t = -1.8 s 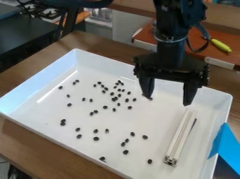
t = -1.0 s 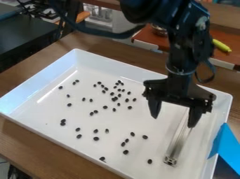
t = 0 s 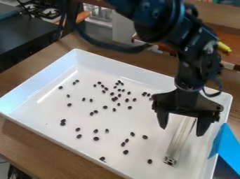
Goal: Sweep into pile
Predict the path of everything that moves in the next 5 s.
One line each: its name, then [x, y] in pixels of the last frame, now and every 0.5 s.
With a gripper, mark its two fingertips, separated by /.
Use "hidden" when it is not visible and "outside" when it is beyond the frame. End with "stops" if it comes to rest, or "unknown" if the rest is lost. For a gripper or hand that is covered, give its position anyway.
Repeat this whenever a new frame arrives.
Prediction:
silver aluminium bar: [181, 137] [181, 137] [177, 136] [164, 131] [136, 123] [96, 116] [91, 102] [150, 126] [167, 146] [153, 149] [111, 131]
black beans: [108, 109] [108, 109] [108, 109] [108, 109] [106, 109] [98, 108] [94, 107] [93, 106] [93, 106] [93, 106] [89, 105]
black robot gripper: [164, 129]/[199, 136] [164, 134]/[199, 142] [166, 138]/[188, 143] [155, 134]/[171, 137] [128, 124]/[143, 127] [88, 115]/[102, 120] [83, 103]/[97, 107] [140, 127]/[158, 131] [157, 147]/[175, 151] [144, 149]/[161, 155] [103, 131]/[118, 136]

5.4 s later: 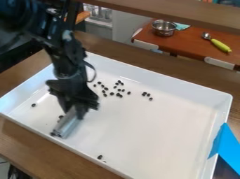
silver aluminium bar: [74, 114] [75, 103] [133, 91] [141, 97] [150, 102] [129, 98] [89, 88] [70, 86] [85, 96] [120, 119] [140, 141]
black beans: [85, 104] [79, 102] [79, 101] [79, 101] [79, 101] [73, 101] [64, 99] [59, 99] [59, 99] [63, 102] [69, 107]
white rectangular tray: [122, 116] [122, 116] [122, 116] [122, 116] [122, 116] [122, 116] [122, 116] [122, 116] [122, 116] [126, 119] [134, 123]
black robot gripper: [67, 114]/[80, 119] [66, 103]/[80, 108] [125, 91]/[142, 95] [134, 98]/[149, 101] [142, 104]/[157, 107] [122, 100]/[136, 102] [81, 89]/[96, 90] [62, 89]/[77, 89] [78, 98]/[94, 99] [112, 120]/[128, 124] [131, 142]/[147, 148]

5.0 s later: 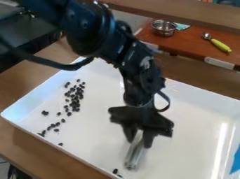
silver aluminium bar: [140, 141] [135, 135] [142, 139] [146, 151] [121, 144] [89, 120] [77, 100] [98, 85] [127, 112] [116, 134] [96, 124]
black beans: [69, 107] [69, 107] [69, 107] [69, 107] [68, 106] [66, 105] [65, 104] stops
black robot gripper: [131, 142]/[147, 148] [126, 135]/[144, 140] [133, 140]/[151, 145] [137, 150]/[154, 156] [112, 143]/[127, 150] [80, 119]/[94, 125] [70, 99]/[83, 105] [90, 85]/[105, 89] [119, 112]/[134, 117] [108, 132]/[122, 139] [87, 123]/[100, 130]

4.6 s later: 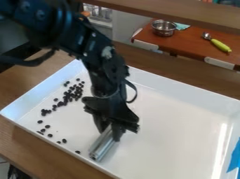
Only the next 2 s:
silver aluminium bar: [111, 136] [92, 122] [74, 108] [119, 109] [173, 133]
black robot gripper: [103, 133]/[116, 141] [84, 120]/[96, 127] [66, 107]/[78, 114] [110, 108]/[125, 113] [165, 131]/[181, 137]

